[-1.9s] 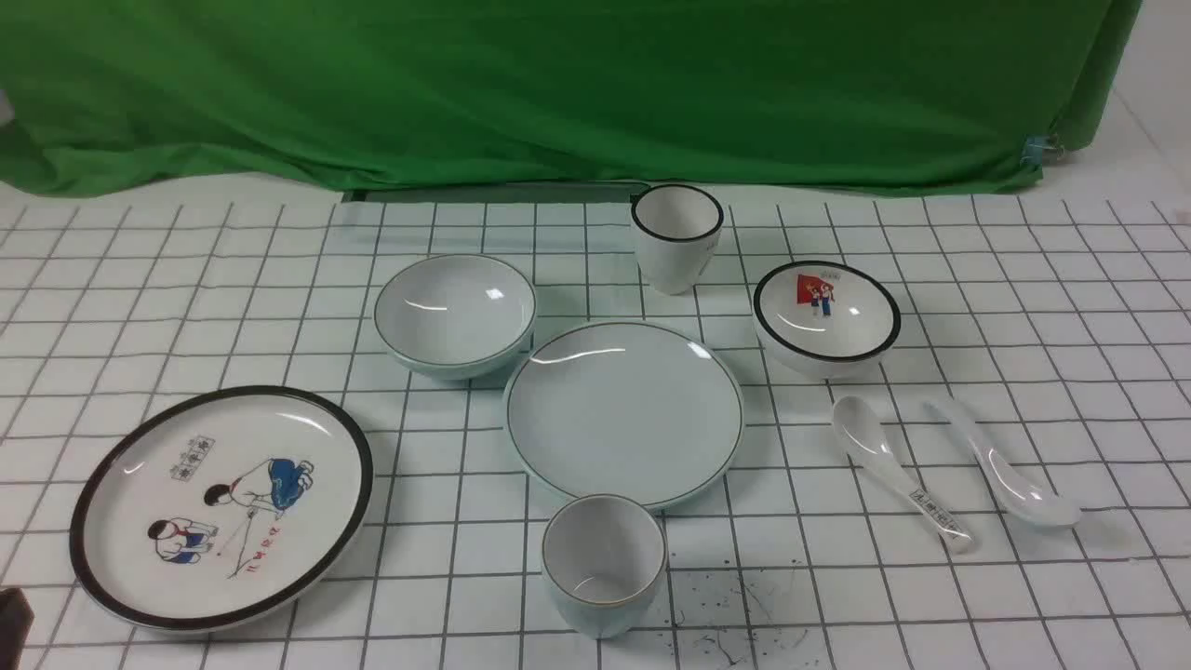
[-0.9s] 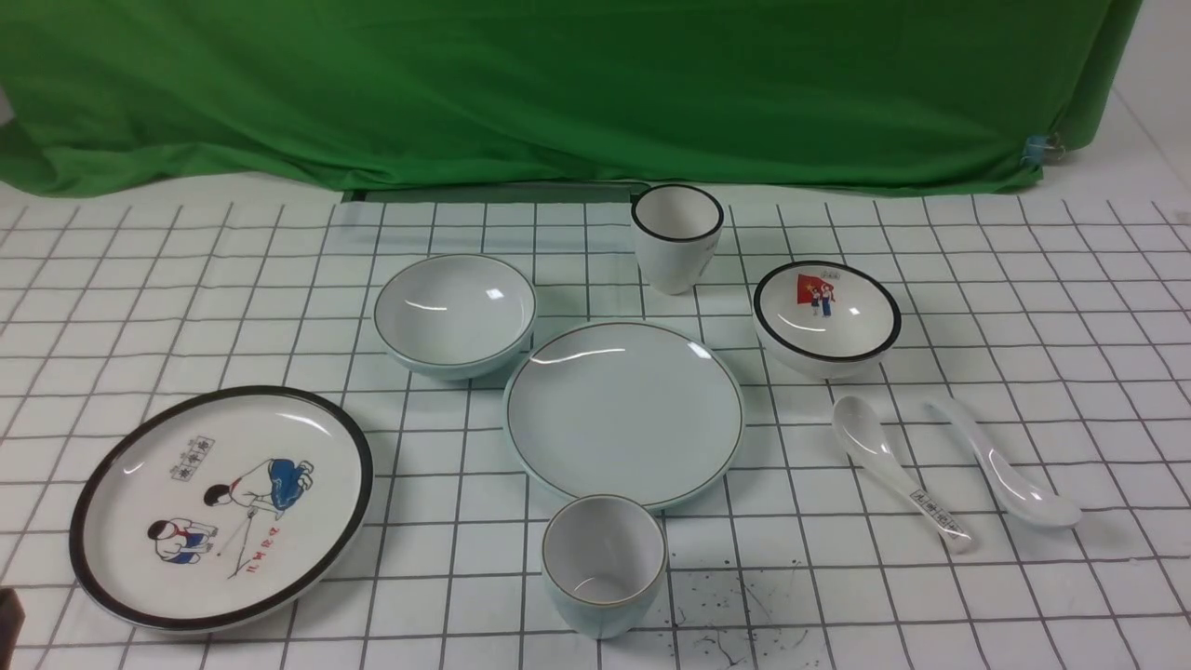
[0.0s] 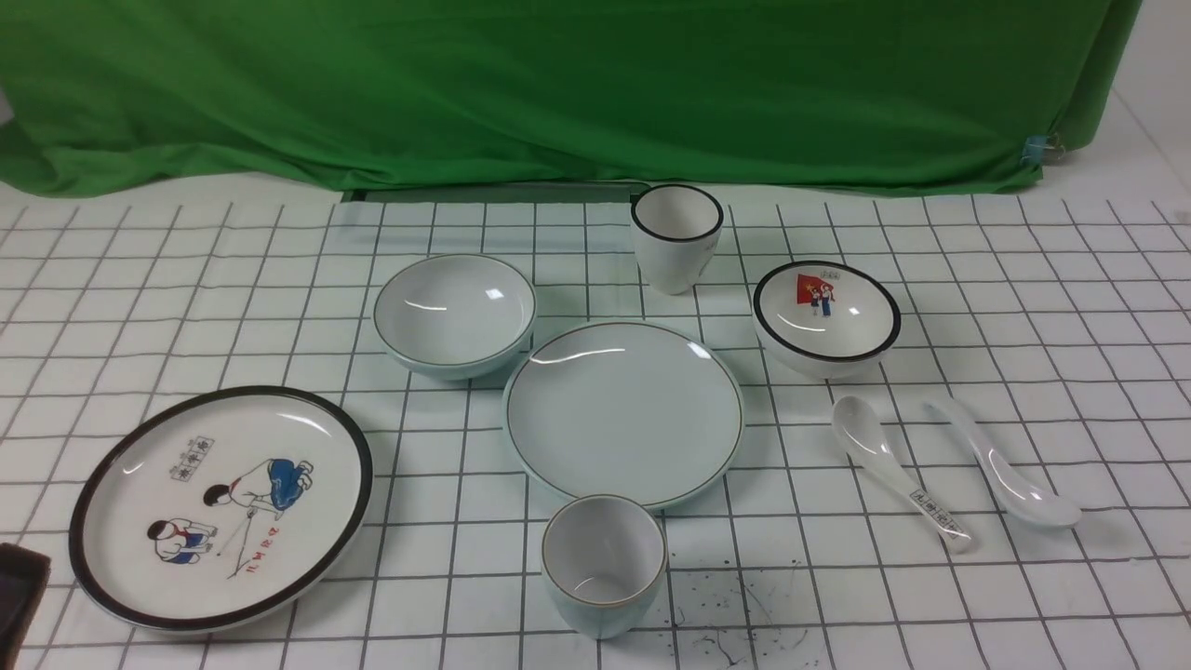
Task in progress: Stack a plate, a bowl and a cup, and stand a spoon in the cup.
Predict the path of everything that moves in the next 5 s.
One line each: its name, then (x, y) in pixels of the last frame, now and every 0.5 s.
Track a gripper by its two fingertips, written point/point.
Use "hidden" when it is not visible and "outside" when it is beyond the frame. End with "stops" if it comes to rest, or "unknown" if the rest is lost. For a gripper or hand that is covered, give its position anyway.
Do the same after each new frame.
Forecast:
pale blue bowl: (454, 318) (454, 318) (454, 318) (454, 318) (452, 318) (476, 276) (591, 323) (631, 385) stops
robot's left gripper: (23, 564)/(23, 563) outside outside (235, 298)/(296, 307) (347, 286)/(413, 289) (390, 267)/(393, 268) (571, 288)/(574, 288) (569, 353)/(572, 355) (540, 242)/(602, 262) (485, 400)/(566, 454) (526, 528)/(586, 563)
robot's right gripper: outside outside outside (986, 528)/(987, 526) (954, 495)/(955, 493) (958, 491)/(960, 489) (1074, 402)/(1077, 399) (1096, 394)/(1099, 391) (1100, 379)/(1104, 376) (1106, 376)/(1111, 370) (1112, 386)/(1118, 380)

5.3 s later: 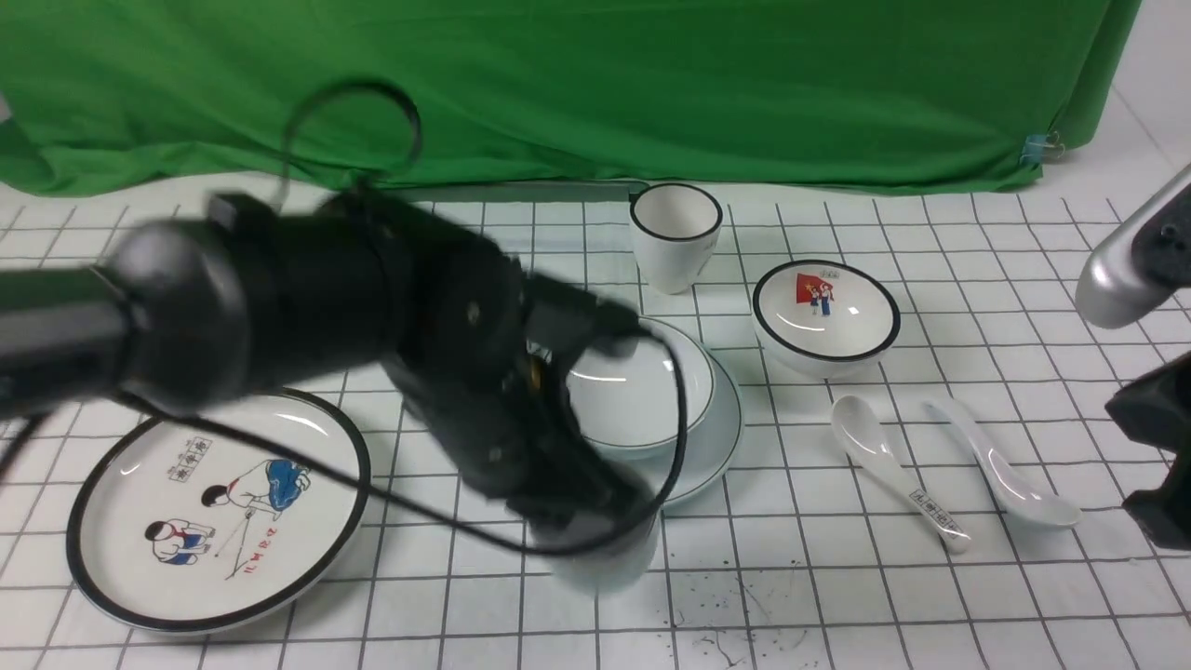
pale blue cup: (599, 525) (639, 326) (625, 363) stops
plain pale ceramic spoon: (1005, 467) (1005, 467) (1005, 467) (1006, 467) (1007, 467) (1008, 467) (958, 361) (764, 236) (634, 233) (617, 272) (612, 310)
robot's left gripper: (555, 515)/(559, 518) (588, 285)/(592, 287) (591, 348)/(602, 352) (560, 205)/(622, 231) (393, 231)/(393, 231) (299, 480)/(299, 480) (305, 434)/(305, 434) (191, 504)/(191, 505) (173, 506)/(173, 506) (169, 504)/(169, 504) (115, 567)/(115, 567)
robot's right gripper: (1127, 411)/(1134, 405) (1173, 466)/(1180, 459) (1182, 478)/(1189, 470) outside (970, 419)/(1020, 385) (924, 433)/(960, 409) (946, 275)/(969, 261) (676, 158)/(698, 139) (596, 160)/(621, 151) (575, 210)/(599, 201) (562, 201)/(612, 177)

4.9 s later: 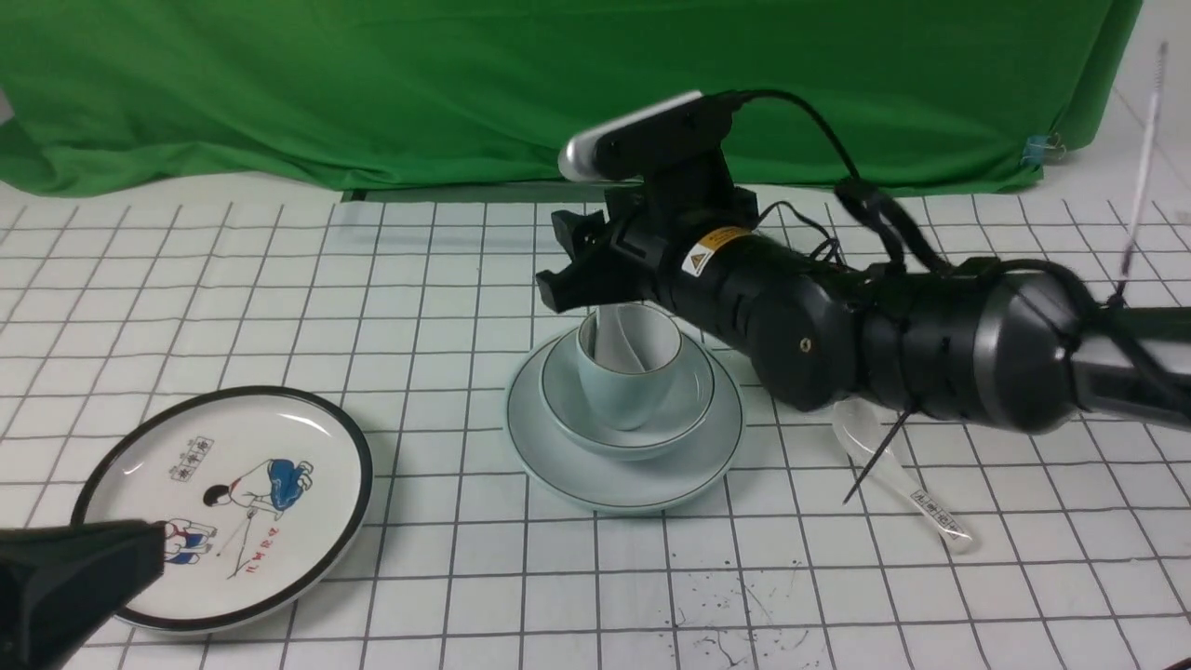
robot's left gripper: (144, 545)/(144, 545) outside outside outside outside outside outside outside outside outside outside
robot's right gripper: (561, 219)/(611, 197) (747, 67)/(749, 65) (982, 150)/(988, 145) (1040, 156)/(1042, 155) outside outside outside outside stops

